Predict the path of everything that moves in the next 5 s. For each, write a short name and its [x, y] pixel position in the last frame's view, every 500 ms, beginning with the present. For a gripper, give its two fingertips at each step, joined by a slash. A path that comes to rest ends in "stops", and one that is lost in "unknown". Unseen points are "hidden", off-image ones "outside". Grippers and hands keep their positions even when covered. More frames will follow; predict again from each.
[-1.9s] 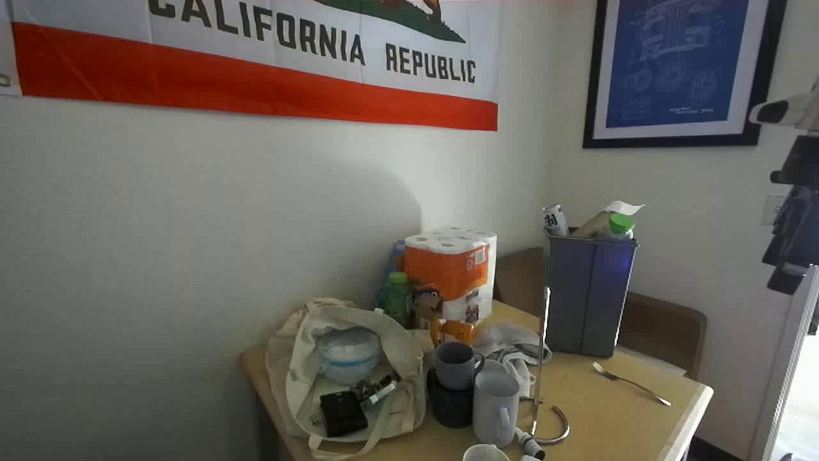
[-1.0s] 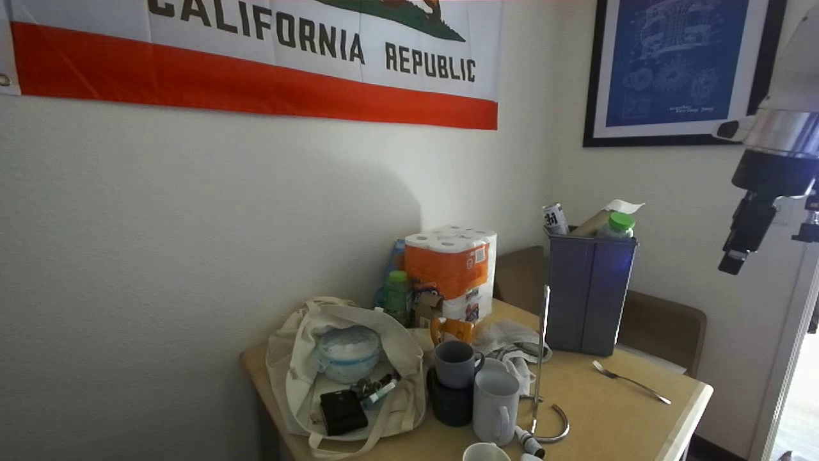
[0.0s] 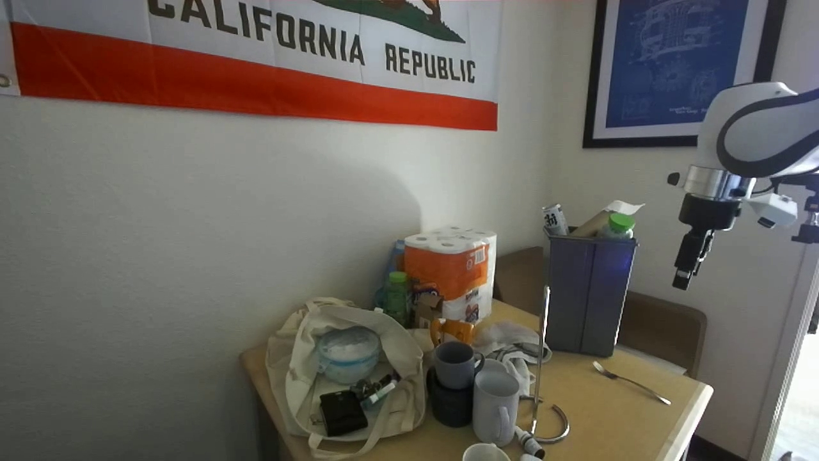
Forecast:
gripper: [687, 274]/[678, 287] [697, 289]/[689, 301] [694, 291]/[686, 303] [668, 320]/[659, 334] [655, 342]/[645, 357] [652, 355]/[641, 369] [647, 366]/[635, 378] [649, 372]/[637, 383] [649, 385]/[640, 393] [642, 387]/[640, 389] [631, 387]/[630, 388]

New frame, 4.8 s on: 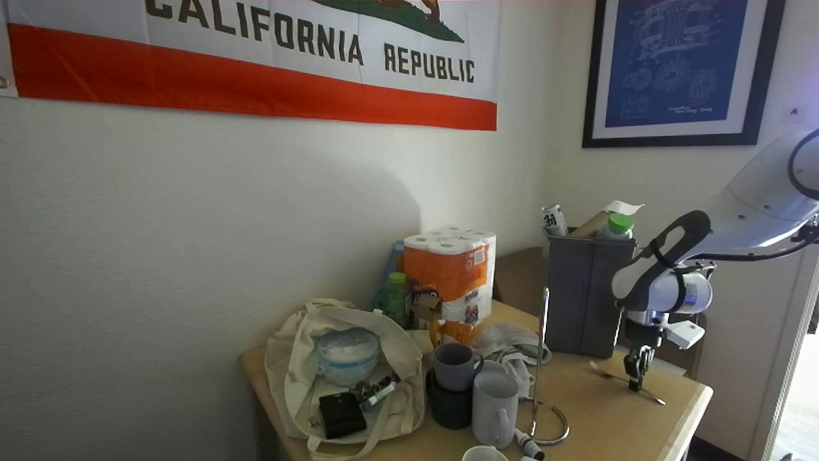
silver fork: [627, 382] [610, 368] [583, 326] [538, 276] [497, 258] [472, 289] [446, 320] [424, 333] [404, 333] [383, 338] [365, 356]
gripper: [637, 387]/[635, 389] [619, 376]/[618, 377] [592, 332]/[591, 333] [549, 277]/[549, 279] [491, 249]/[491, 252] [454, 303]/[454, 307] [440, 336]/[441, 340] [440, 337]/[441, 341] [416, 335]/[417, 339] [390, 338]/[391, 342] [376, 358]/[377, 362]

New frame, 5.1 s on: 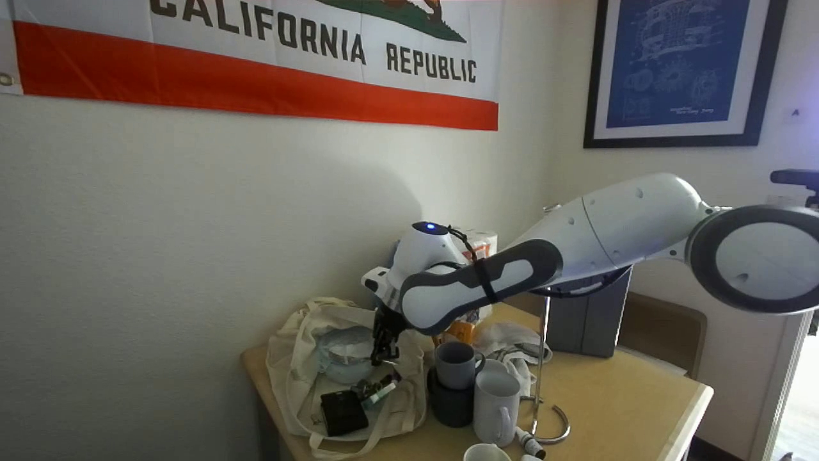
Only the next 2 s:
silver fork: [363, 359] [366, 387] stops
gripper: [375, 359]/[375, 363] [369, 358]/[372, 370] [366, 333]/[371, 361] [363, 317]/[370, 342] [373, 285]/[383, 304]

